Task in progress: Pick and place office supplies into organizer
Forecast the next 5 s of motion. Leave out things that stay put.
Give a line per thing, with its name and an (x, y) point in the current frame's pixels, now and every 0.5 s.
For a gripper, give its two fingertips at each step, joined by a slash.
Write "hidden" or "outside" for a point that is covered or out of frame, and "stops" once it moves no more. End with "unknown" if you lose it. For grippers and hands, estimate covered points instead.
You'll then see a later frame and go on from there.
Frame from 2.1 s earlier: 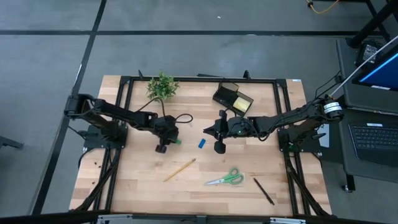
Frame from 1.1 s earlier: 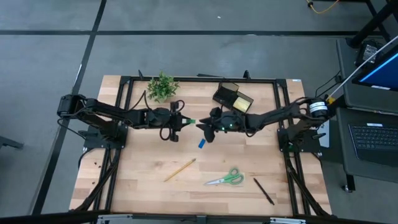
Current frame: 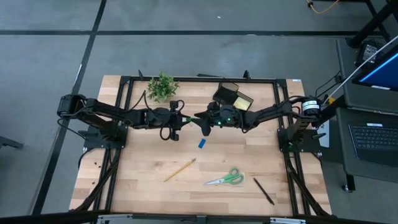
green eraser: (191, 119) (192, 118) (192, 118) (192, 118) (192, 118) (192, 118) (193, 118) (203, 111) (214, 105) hidden hidden
robot's left gripper: (190, 118)/(190, 121) (191, 117)/(191, 120) (191, 117)/(192, 120) (191, 117)/(191, 120) (190, 116)/(190, 122) (185, 113)/(186, 120) (179, 115)/(180, 121) (177, 121)/(177, 126) (177, 125)/(176, 131) stops
robot's right gripper: (191, 120)/(194, 115) (191, 121)/(194, 116) (191, 120)/(193, 117) (192, 119)/(193, 118) (192, 119)/(193, 118) (192, 119)/(193, 119) (193, 119)/(194, 118) (203, 112)/(203, 112) (214, 104)/(214, 103) (221, 98)/(222, 97) (223, 99)/(224, 98)

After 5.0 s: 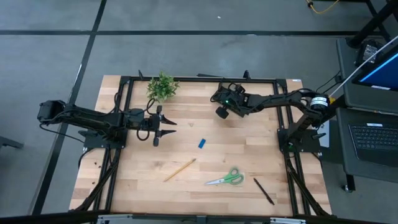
robot's right gripper: (223, 99)/(224, 98) (223, 99)/(224, 98) (224, 98)/(225, 97) (221, 97)/(222, 96) (215, 103)/(215, 103) (221, 126)/(221, 126) (236, 158)/(236, 158) (250, 179)/(250, 179) (260, 188)/(260, 188) (259, 189)/(261, 187) (258, 188)/(262, 184)

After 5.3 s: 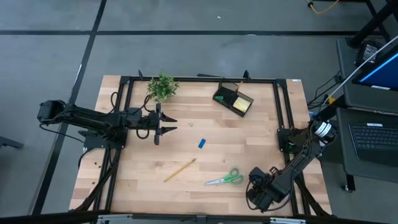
black pen: hidden hidden hidden hidden hidden (242, 169) (236, 160) (233, 151) (231, 142) (228, 133) (223, 123)
robot's right gripper: (258, 187)/(262, 183) (258, 186)/(260, 184) (259, 186)/(260, 185) (261, 185)/(262, 184) (257, 178)/(258, 177) (242, 170)/(243, 169) (234, 160)/(235, 159) (231, 148)/(232, 147) (229, 138)/(230, 137) (228, 129)/(229, 129) (219, 120)/(220, 120)

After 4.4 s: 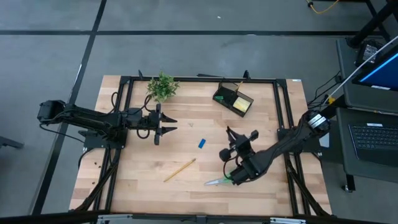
black pen: (229, 134) (224, 126) (216, 113) (206, 99) (203, 87) (203, 84) (204, 81) (214, 81) (229, 82) stops
robot's right gripper: (228, 131)/(229, 130) (222, 123)/(223, 122) (218, 110)/(219, 109) (205, 97)/(206, 96) (201, 84)/(202, 83) (203, 79)/(204, 78) (201, 82)/(202, 81) (213, 78)/(214, 77) (228, 80)/(229, 80) (230, 79)/(231, 78) (228, 76)/(229, 75)

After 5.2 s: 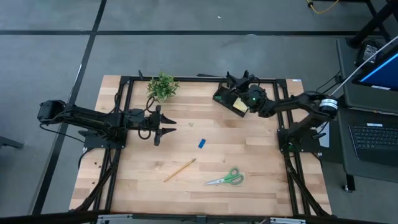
robot's left gripper: (177, 123)/(177, 129) (177, 123)/(177, 129) (179, 124)/(179, 129) (179, 124)/(180, 129) (180, 128)/(180, 134) (175, 143)/(174, 148) (173, 159)/(173, 164) (174, 168)/(175, 172) stops
robot's right gripper: (227, 76)/(228, 75) (226, 78)/(227, 77) (225, 78)/(228, 76) (225, 75)/(227, 74) (219, 86)/(219, 86) (220, 108)/(220, 108) (220, 118)/(220, 118) (221, 123)/(221, 123) (222, 125)/(222, 124) stops

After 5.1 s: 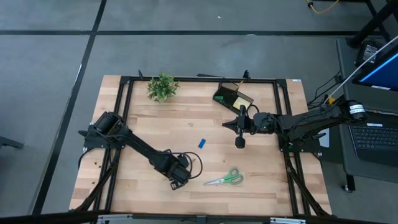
yellow pencil: (180, 170) (180, 170) (180, 170) (180, 168) (181, 159) (193, 141) (205, 129) (207, 128) stops
robot's left gripper: (174, 168)/(175, 172) (174, 166)/(175, 170) (174, 168)/(174, 169) (174, 168)/(175, 169) (182, 156)/(182, 157) (190, 140)/(190, 142) (204, 129)/(204, 130) (208, 124)/(208, 125) stops
robot's right gripper: (222, 125)/(222, 125) (222, 125)/(222, 125) (222, 126)/(222, 125) (222, 126)/(222, 125) (222, 126)/(222, 125) (221, 130)/(221, 129) (221, 131)/(221, 130) (221, 130)/(221, 124) (221, 131)/(221, 123) (213, 130)/(213, 123) (213, 126)/(213, 123)

